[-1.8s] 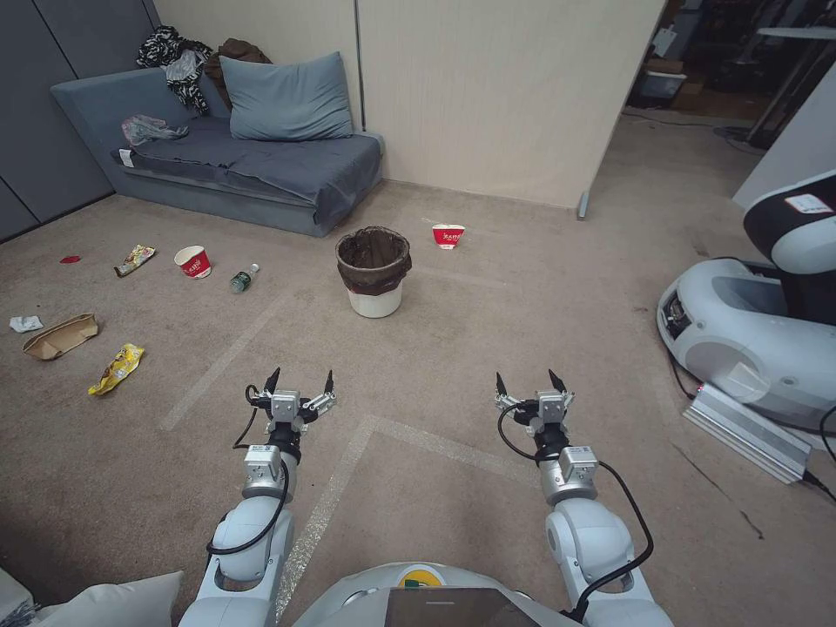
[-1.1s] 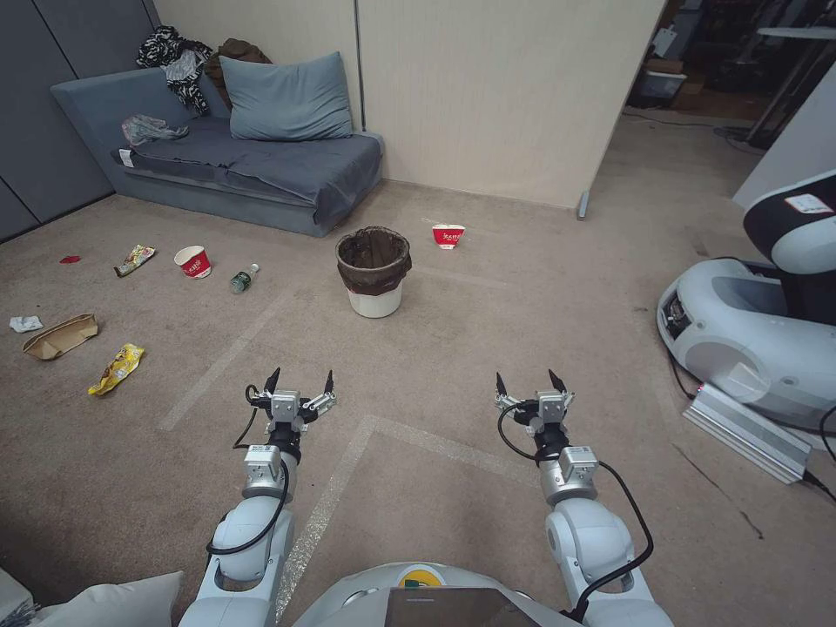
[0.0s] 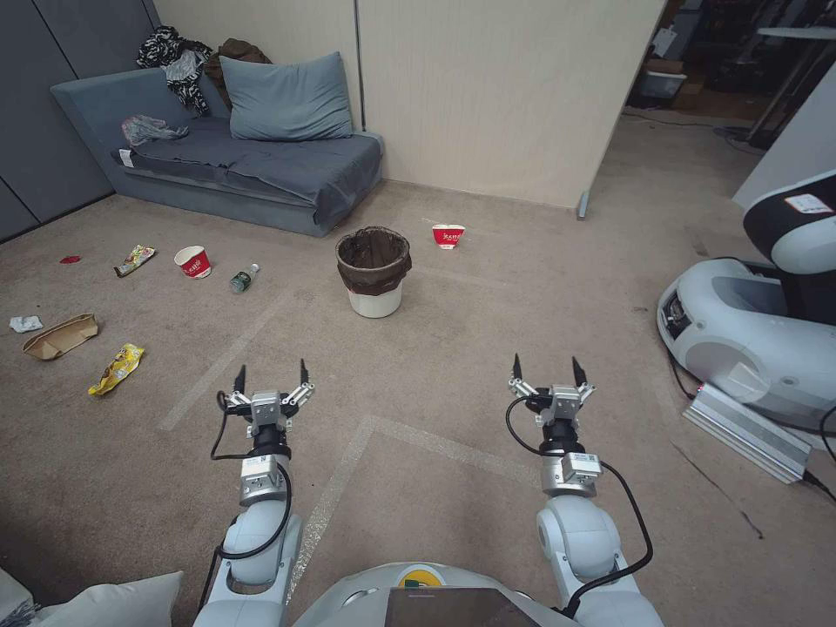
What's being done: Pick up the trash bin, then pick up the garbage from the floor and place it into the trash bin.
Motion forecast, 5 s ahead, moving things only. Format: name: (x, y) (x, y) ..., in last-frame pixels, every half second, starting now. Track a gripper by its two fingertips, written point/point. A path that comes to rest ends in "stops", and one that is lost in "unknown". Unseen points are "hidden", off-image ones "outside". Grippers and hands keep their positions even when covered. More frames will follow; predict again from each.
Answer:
white trash bin with dark liner: (374, 270) (374, 270) (374, 270) (373, 272) (372, 282) (371, 295) (367, 330) (363, 371) stops
crushed red paper cup: (448, 236) (448, 236) (448, 236) (448, 237) (450, 244) (452, 252) (457, 274) (462, 299) stops
robot's left gripper: (257, 364)/(312, 360) (217, 369)/(279, 353) (219, 368)/(281, 353) (220, 369)/(282, 354) (222, 369)/(283, 354) (222, 369)/(283, 354) (222, 368)/(283, 354) (220, 368)/(282, 353) (217, 366)/(279, 350) (206, 348)/(266, 336) (207, 337)/(263, 332)
robot's right gripper: (564, 361)/(511, 359) (605, 351)/(545, 337) (604, 351)/(544, 338) (602, 348)/(542, 336) (603, 348)/(542, 336) (603, 348)/(543, 336) (603, 348)/(543, 336) (599, 347)/(540, 335) (600, 347)/(541, 335) (600, 349)/(542, 337) (590, 348)/(533, 337)

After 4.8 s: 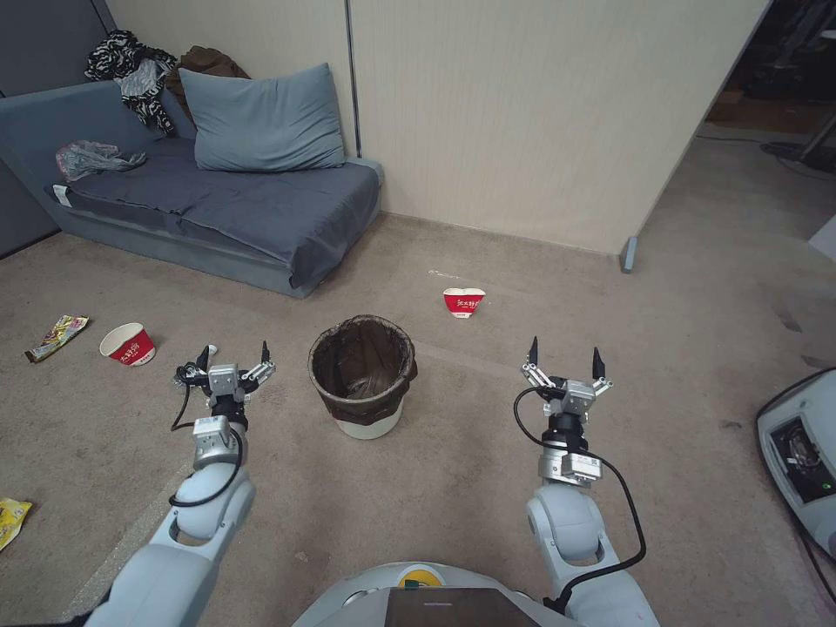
robot's left gripper: (207, 344)/(265, 338) (230, 321)/(282, 320) (280, 315)/(326, 321) (302, 327)/(344, 333) (304, 342)/(345, 344) (304, 346)/(345, 345) (303, 353)/(344, 350) (307, 355)/(339, 351) (312, 358)/(324, 356) (316, 360)/(318, 360) (321, 356)/(324, 356)
robot's right gripper: (594, 348)/(537, 337) (590, 348)/(532, 338) (584, 349)/(528, 340) (584, 348)/(527, 338) stops

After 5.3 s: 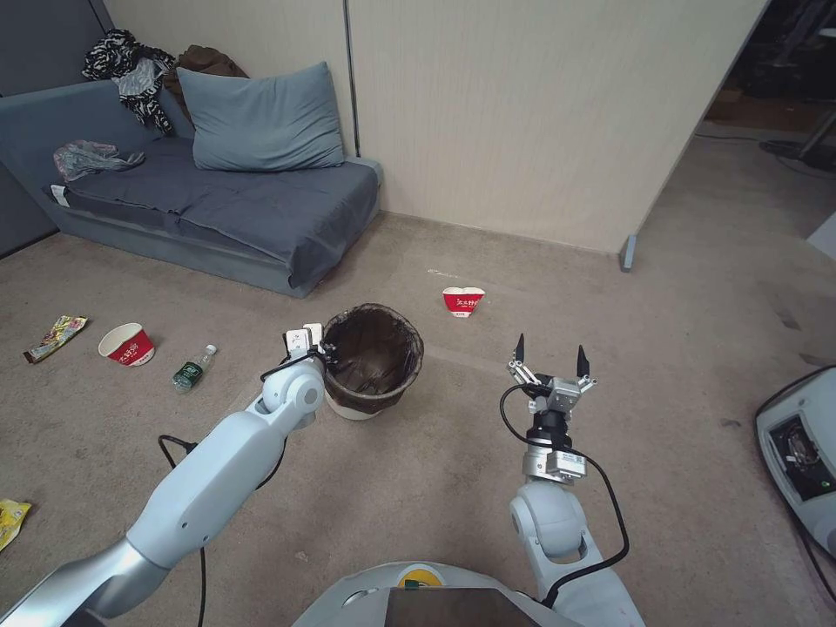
white trash bin with dark liner: (371, 361) (371, 344) (384, 374) (396, 398) (398, 411) stops
crushed red paper cup: (462, 300) (464, 302) (464, 302) (464, 302) (464, 302) (464, 302) (464, 302) (468, 330) (479, 387) (491, 450) (493, 457)
robot's left gripper: (329, 347)/(330, 347) (323, 325)/(325, 325) (335, 353)/(337, 353) (349, 381)/(350, 381) (346, 397)/(348, 396) (341, 398)/(343, 398) stops
robot's right gripper: (578, 346)/(522, 335) (588, 347)/(532, 334) (597, 348)/(540, 335) (603, 348)/(544, 335) (606, 349)/(547, 336) (612, 349)/(552, 336) stops

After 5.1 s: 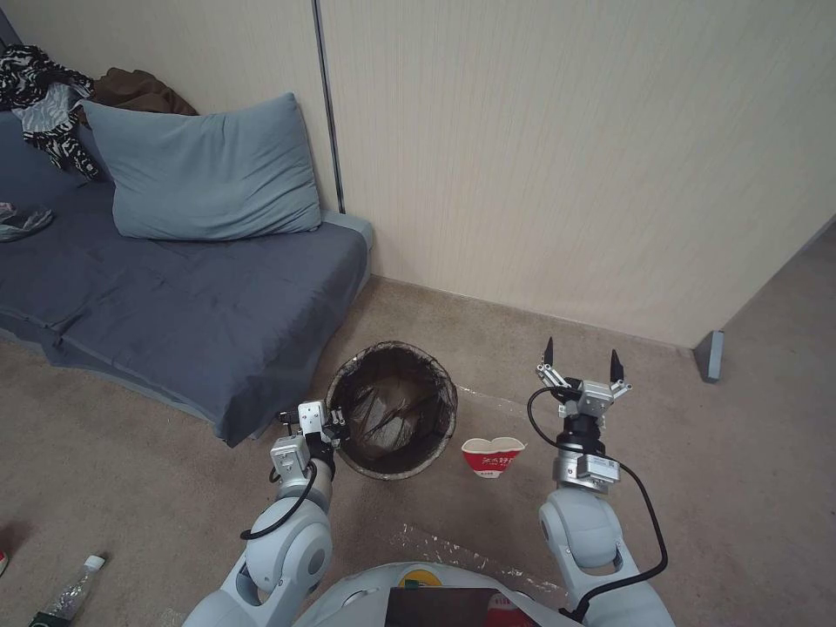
robot's right gripper: (613, 351)/(553, 338) (588, 345)/(532, 345) (568, 352)/(520, 365) (559, 357)/(516, 378) (532, 387)/(501, 421) (523, 426)/(504, 470) (511, 422)/(490, 461) (504, 432)/(483, 469) stops

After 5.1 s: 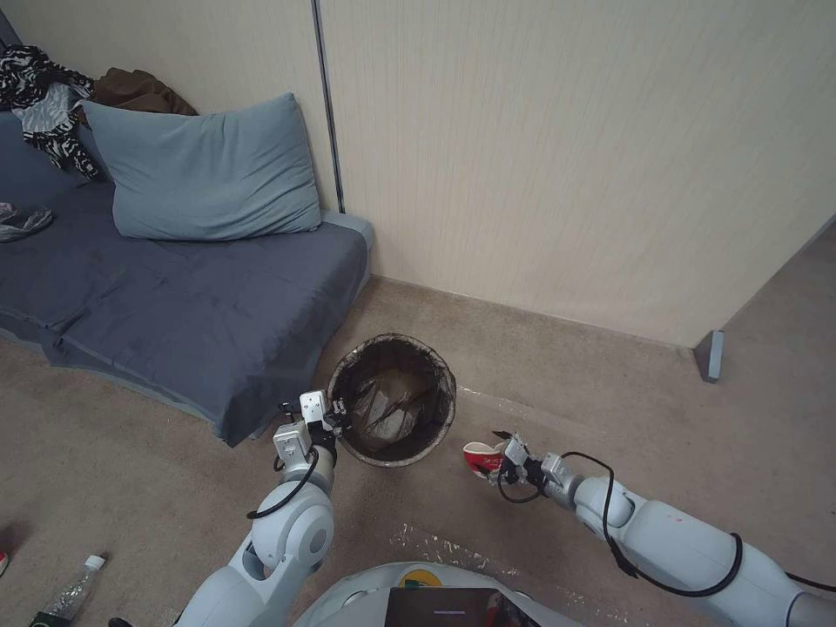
white trash bin with dark liner: (392, 400) (392, 401) (395, 404) (396, 413) (404, 426) stops
crushed red paper cup: (489, 460) (482, 455) (483, 444) (508, 384) (534, 295) (496, 277) (438, 324) (416, 373) (406, 391) (413, 442) (392, 446)
robot's left gripper: (341, 389)/(342, 389) (340, 387)/(342, 387) (342, 389)/(344, 389) (344, 397)/(345, 397) (350, 408)/(351, 407) stops
robot's right gripper: (497, 434)/(477, 466) (485, 442)/(478, 455) (481, 445)/(480, 446) (509, 384)/(508, 384) (538, 312)/(537, 312) (534, 252)/(532, 252) (454, 305)/(452, 306) (422, 374)/(421, 375) (412, 388)/(410, 390) (427, 384)/(403, 407) (458, 349)/(412, 382)

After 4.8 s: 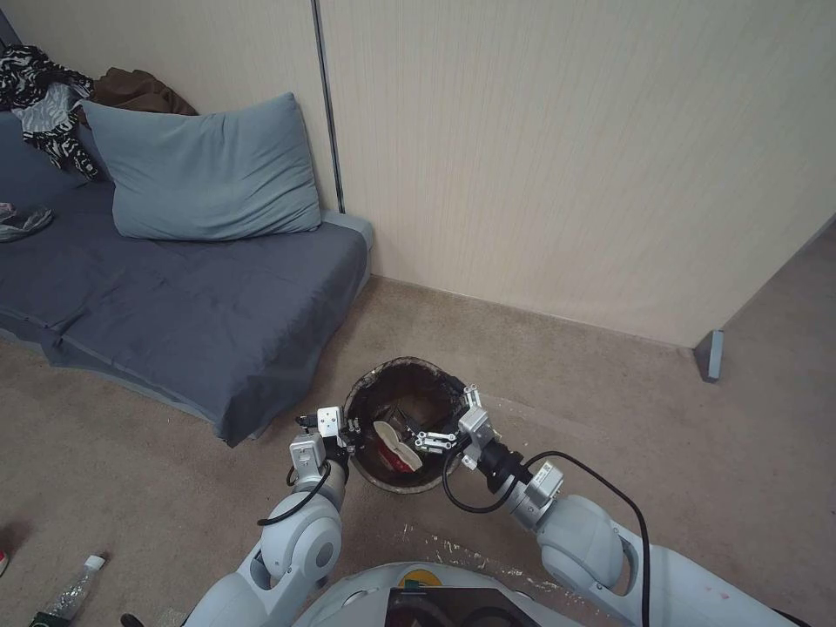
white trash bin with dark liner: (408, 425) (401, 423) (395, 421) (392, 416) stops
crushed red paper cup: (396, 447) (387, 445) (380, 440) (378, 435) stops
robot's left gripper: (357, 408)/(358, 408) (350, 406)/(352, 406) (344, 401)/(346, 401) (339, 396)/(340, 395) stops
robot's right gripper: (438, 374)/(400, 409) (533, 309)/(479, 322) (610, 331)/(550, 335) (604, 372)/(544, 373) (599, 380)/(539, 377) (595, 378)/(535, 375) (594, 377)/(535, 374) (589, 374)/(531, 372) (586, 374)/(528, 373) stops

